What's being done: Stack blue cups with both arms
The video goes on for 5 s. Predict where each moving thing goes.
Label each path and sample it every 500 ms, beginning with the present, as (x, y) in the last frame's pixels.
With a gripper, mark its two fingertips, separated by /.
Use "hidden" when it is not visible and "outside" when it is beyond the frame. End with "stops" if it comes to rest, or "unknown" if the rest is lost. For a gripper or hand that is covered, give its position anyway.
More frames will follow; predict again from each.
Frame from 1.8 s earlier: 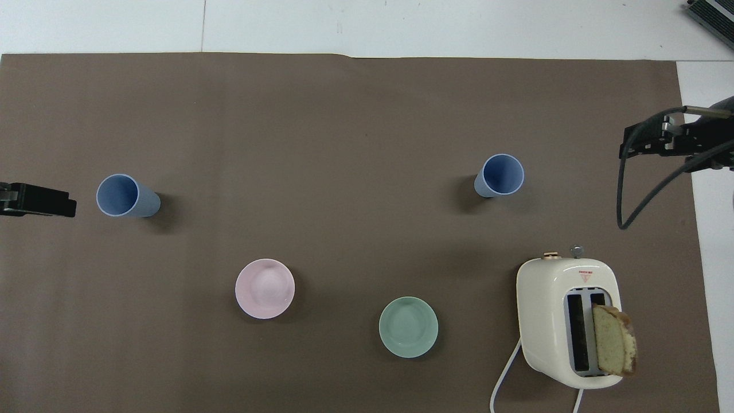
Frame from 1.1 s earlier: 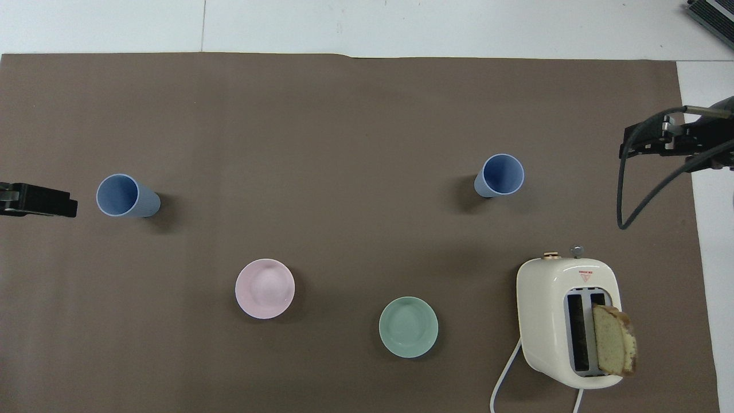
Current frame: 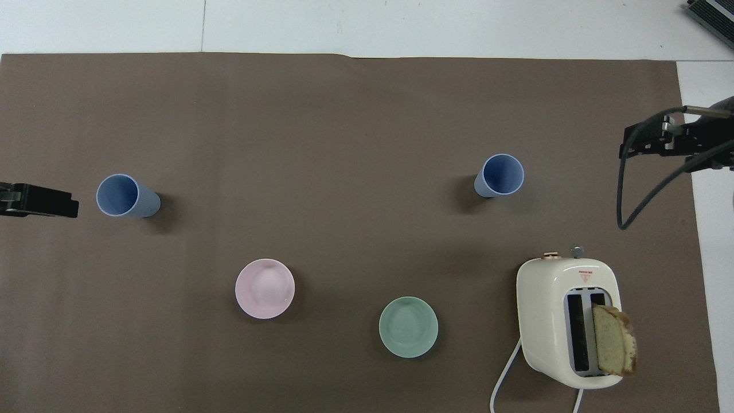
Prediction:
blue cup: (127, 196) (127, 196) (127, 196) (127, 196) (127, 196) (127, 196) (127, 196) (128, 197) (126, 194) (147, 179) (223, 168)
robot's left gripper: (69, 208)/(1, 206) (68, 208)/outside (67, 208)/outside (65, 206)/outside (41, 182)/outside (69, 168)/(18, 176) (104, 192)/(59, 201) (113, 202)/(82, 209) (104, 203)/(101, 203) (102, 179)/(100, 180) (206, 179)/(204, 180)

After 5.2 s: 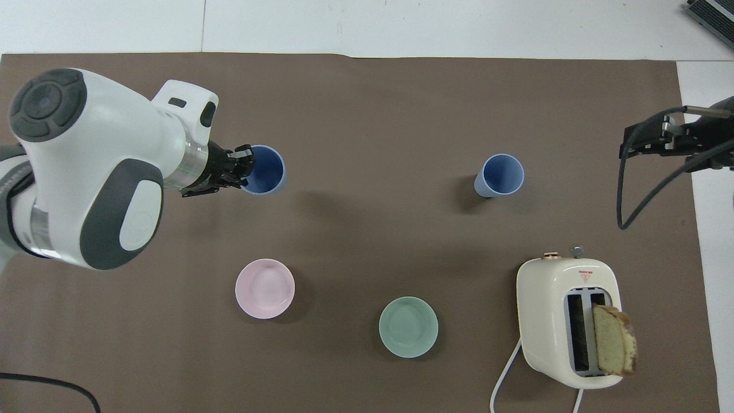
blue cup: (263, 170) (325, 187) (329, 201) stops
robot's left gripper: (242, 178)/(240, 180) (305, 195)/(303, 196) (312, 207)/(310, 208) (313, 208)/(311, 209) (317, 203)/(301, 210) (281, 173)/(237, 188) (197, 175)/(144, 182) (139, 185)/(78, 188) (92, 193)/(27, 193) (91, 193)/(25, 193) (86, 192)/(21, 195)
robot's right gripper: (685, 164)/(624, 152) (685, 164)/(624, 152) (685, 164)/(624, 152) (685, 164)/(624, 152) (685, 164)/(624, 152) (675, 154)/(616, 142) (595, 146)/(549, 140) (558, 163)/(515, 160) (545, 168)/(505, 165) (530, 172)/(503, 170) (512, 169)/(510, 169)

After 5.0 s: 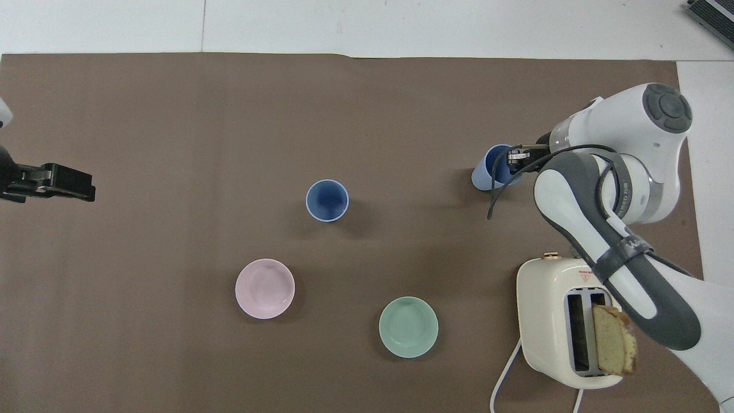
blue cup: (497, 168) (469, 148) (375, 169) (332, 180) (326, 189) (328, 195) (331, 194) (333, 195) (329, 198) stops
robot's right gripper: (513, 169)/(511, 169) (487, 153)/(485, 153) (397, 176)/(395, 176) (352, 188)/(350, 188) (351, 195)/(348, 195) (350, 201)/(348, 200) (353, 198)/(350, 198) (357, 197)/(355, 197) (360, 198)/(346, 195) (376, 197)/(333, 192) (398, 194)/(351, 188)

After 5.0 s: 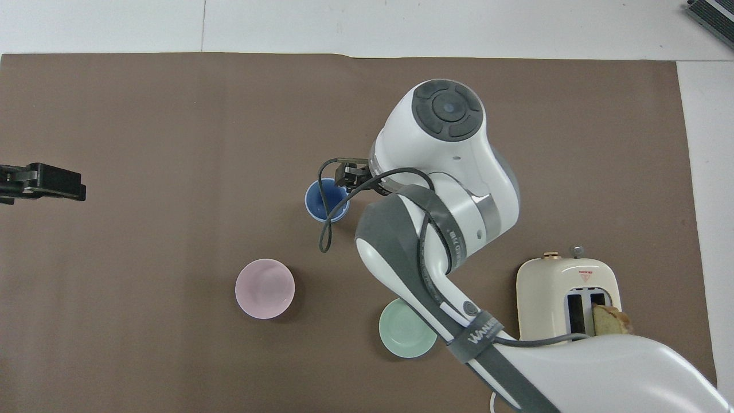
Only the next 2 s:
robot's right gripper: (397, 194)/(350, 188) (519, 173)/(467, 166) (636, 167)/(579, 165) (669, 169)/(608, 168) (685, 170)/(622, 168)

